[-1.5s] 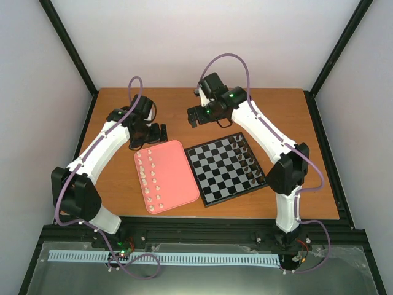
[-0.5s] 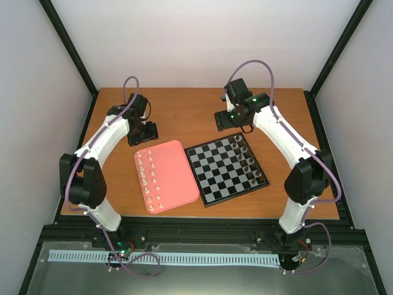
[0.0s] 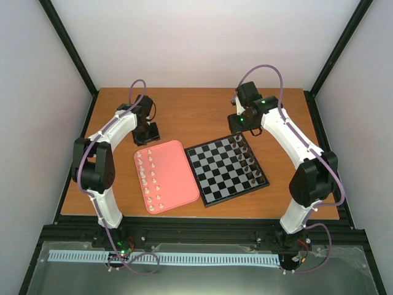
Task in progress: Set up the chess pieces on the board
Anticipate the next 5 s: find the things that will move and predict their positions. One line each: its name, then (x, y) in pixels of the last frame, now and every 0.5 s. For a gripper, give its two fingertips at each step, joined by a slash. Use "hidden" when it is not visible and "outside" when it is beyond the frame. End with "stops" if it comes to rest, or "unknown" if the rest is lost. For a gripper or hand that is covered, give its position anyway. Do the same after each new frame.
white pawn: (150, 152) (150, 152) (150, 152) (150, 152) (152, 151) (162, 146) (173, 141) (188, 141) (197, 149) stops
robot's left gripper: (147, 144)/(158, 140) (148, 147)/(158, 144) (148, 150)/(156, 147) (147, 152)/(155, 149) (148, 153)/(153, 151) (151, 150)/(152, 149) (156, 146)/(157, 145) (194, 142)/(196, 142) (198, 148)/(199, 148) stops
robot's right gripper: (230, 127)/(244, 125) (232, 127)/(245, 125) (231, 129)/(244, 126) (231, 127)/(244, 125) (230, 127)/(244, 125) (230, 128)/(242, 125) (230, 127)/(243, 125) (235, 125)/(247, 123) (240, 123)/(253, 122) stops

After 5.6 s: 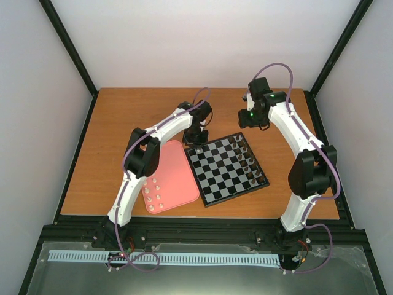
white pawn: hidden hidden (150, 159) (150, 159) (150, 159) (150, 159) (151, 158) (156, 154) (172, 149) (199, 150) (201, 153)
robot's left gripper: (199, 149)/(200, 149) (195, 149)/(204, 150) (173, 143)/(190, 143) (145, 157)/(159, 154) (145, 157)/(157, 154) (147, 160)/(156, 158) (149, 159)/(154, 158) (152, 157)/(154, 157) (177, 147)/(179, 147) (200, 152)/(202, 152) (201, 152)/(203, 152)

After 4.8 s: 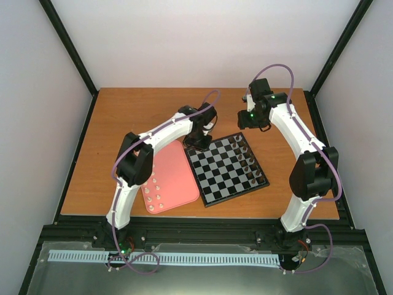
robot's left gripper: (200, 151)/(202, 152) (201, 154)/(203, 155) (201, 157)/(203, 157) (200, 156)/(202, 157) (201, 156)/(203, 157) (201, 155)/(203, 156) (200, 155)/(204, 157) (193, 148)/(206, 153) (153, 155)/(168, 155) (150, 163)/(161, 161) (151, 167)/(158, 166)

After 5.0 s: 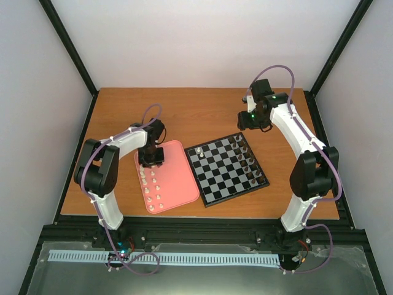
white pawn: (153, 165) (153, 165) hidden hidden hidden (204, 162) stops
robot's left gripper: (151, 167)/(158, 166) (152, 166)/(155, 166) (161, 159)/(163, 159) (201, 163)/(203, 164) (204, 163)/(206, 164) (204, 162)/(206, 163) (203, 161)/(205, 162) (202, 161)/(206, 162) (199, 160)/(207, 163) (187, 151)/(201, 155) (147, 163)/(162, 161)
robot's right gripper: (239, 126)/(252, 125) (239, 126)/(252, 125) (239, 127)/(252, 126) (240, 127)/(253, 126) (241, 127)/(254, 126) (241, 127)/(254, 126) (241, 127)/(254, 126) (241, 127)/(254, 126) (239, 126)/(255, 125) (238, 121)/(260, 119) (244, 121)/(266, 120)

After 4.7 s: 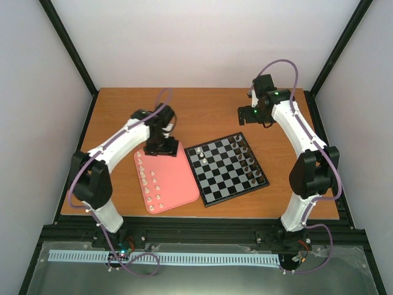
white pawn: (152, 173) (152, 173) (152, 173) (152, 173) (152, 173) hidden hidden (149, 163) (149, 163) (149, 163) hidden
robot's left gripper: (158, 155)/(176, 156) (150, 167)/(162, 165) (150, 172)/(159, 170) (151, 176)/(157, 174) (155, 173)/(155, 173) (155, 166)/(158, 165) (151, 164)/(160, 163) (142, 162)/(151, 160) (145, 163)/(151, 161) (149, 166)/(152, 165) (150, 165)/(152, 164)
robot's right gripper: (241, 120)/(263, 119) (242, 122)/(264, 121) (242, 125)/(264, 124) (241, 128)/(263, 127) stops

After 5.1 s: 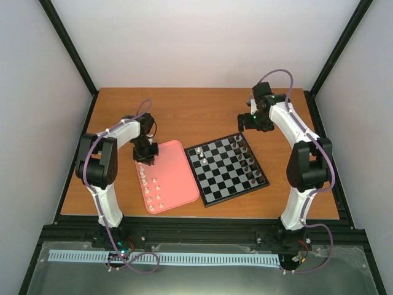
robot's left gripper: (152, 165)/(154, 164) (175, 160)/(176, 160) (204, 169)/(205, 170) (205, 170)/(206, 171) (206, 169)/(207, 170) (206, 168)/(207, 169) (204, 167)/(208, 169) (201, 160)/(209, 164) (151, 173)/(162, 172) (152, 180)/(160, 178) (153, 179)/(160, 178)

